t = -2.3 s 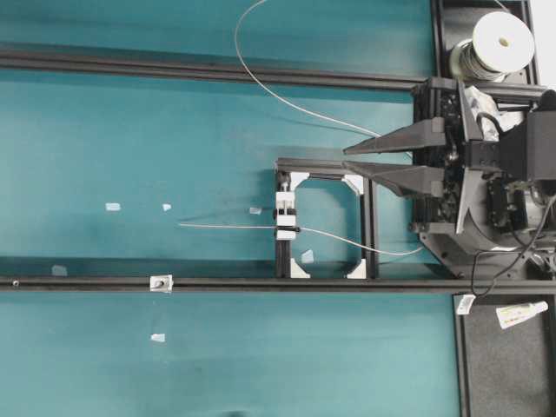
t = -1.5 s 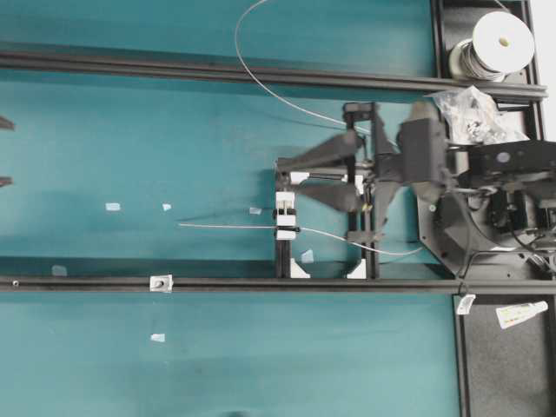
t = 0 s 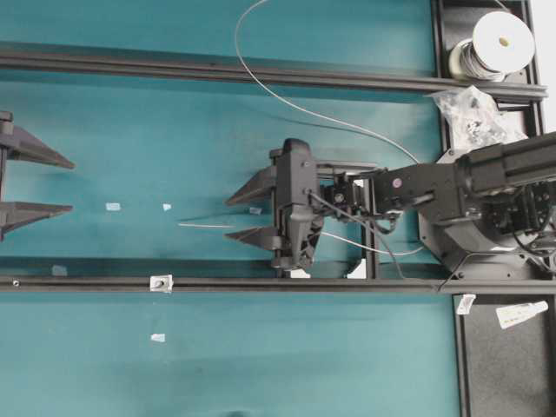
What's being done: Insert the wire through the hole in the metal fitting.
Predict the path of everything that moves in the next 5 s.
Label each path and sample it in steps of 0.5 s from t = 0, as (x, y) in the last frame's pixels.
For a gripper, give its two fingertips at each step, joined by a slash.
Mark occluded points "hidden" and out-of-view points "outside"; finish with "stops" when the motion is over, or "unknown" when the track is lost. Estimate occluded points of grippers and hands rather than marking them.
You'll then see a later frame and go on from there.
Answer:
thin white wire: (320, 160) (320, 160) (320, 160) (320, 160) (320, 160) (320, 160) (320, 160) (320, 159) (323, 158) (327, 164) (327, 173)
robot's left gripper: (75, 158)/(72, 221) (76, 158)/(73, 221) (76, 158)/(73, 221) (75, 158)/(72, 221) (75, 158)/(72, 221) (75, 158)/(72, 221) (75, 158)/(72, 221) (73, 159)/(70, 222) (67, 142)/(65, 208) (63, 157)/(57, 224) (62, 193)/(50, 258)
robot's right gripper: (231, 238)/(234, 203) (226, 239)/(230, 204) (227, 239)/(232, 205) (223, 236)/(226, 209) (221, 235)/(224, 211) (217, 234)/(220, 214) (218, 225)/(218, 224) (223, 220)/(223, 219) (236, 211)/(236, 209) (249, 226)/(249, 225) (250, 262)/(250, 260)

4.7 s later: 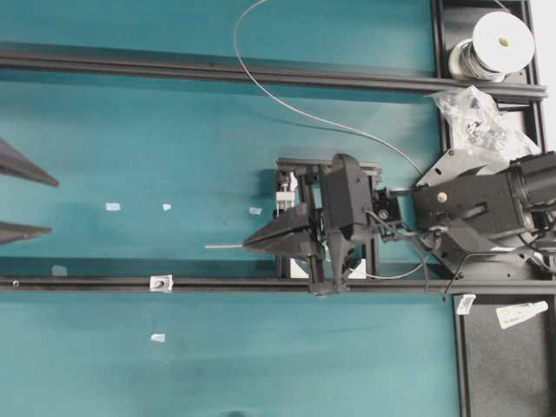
thin white wire: (328, 169) (327, 175) (328, 177) (327, 177) (327, 177) (324, 179) (323, 180) (322, 181) (319, 182) stops
robot's left gripper: (62, 175)/(51, 243) (74, 212)/(59, 276) (95, 240)/(78, 302) (99, 242)/(82, 304) (102, 243)/(85, 305) stops
robot's right gripper: (252, 245)/(252, 244) (247, 267)/(247, 266) (248, 273)/(249, 272) (246, 273)/(246, 272) (246, 273)/(246, 272) (240, 277)/(240, 275) (236, 280)/(236, 278) (235, 280)/(235, 279) (228, 284)/(228, 283) (221, 288)/(221, 287) (217, 287)/(217, 286)

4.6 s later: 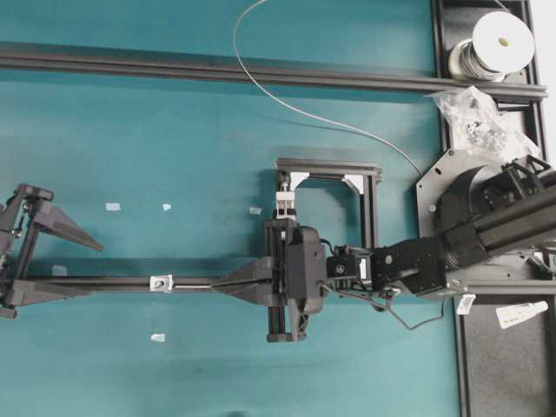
thin white wire: (316, 184) (315, 184) (314, 183) (311, 184) (308, 185) (304, 185) stops
robot's left gripper: (105, 243)/(87, 305) (104, 243)/(86, 305) (105, 239)/(88, 302) (106, 236)/(90, 298) (111, 234)/(95, 297) (122, 237)/(107, 299) (130, 239)/(116, 301) (153, 248)/(140, 308) (155, 250)/(146, 302) (150, 269)/(147, 283) (151, 278)/(151, 278)
robot's right gripper: (220, 288)/(220, 287) (216, 287)/(216, 285) (216, 284)/(216, 283) (211, 286)/(211, 285) (197, 288)/(197, 287) (189, 287)/(189, 286) (184, 287)/(184, 285) stops

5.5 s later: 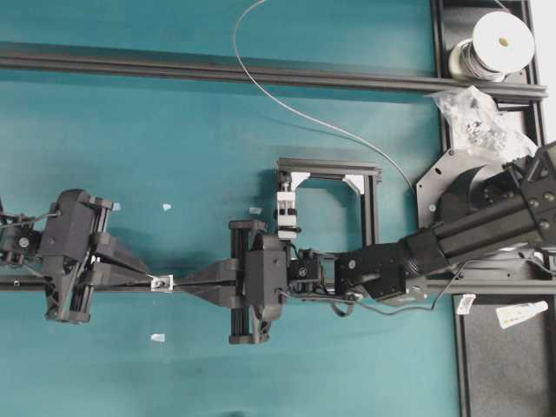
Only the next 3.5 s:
thin white wire: (302, 186) (302, 186) (296, 187) (278, 189) (258, 189) (251, 188) (253, 188) (257, 188)
robot's left gripper: (150, 279)/(150, 279) (150, 279)/(150, 279) (143, 277)/(143, 277) (105, 274)/(105, 274) (62, 270)/(62, 270) (51, 269)/(51, 269) (55, 257)/(48, 282) (62, 229)/(50, 289)
robot's right gripper: (186, 288)/(186, 287) (185, 293)/(186, 284) (184, 320)/(187, 262) stops

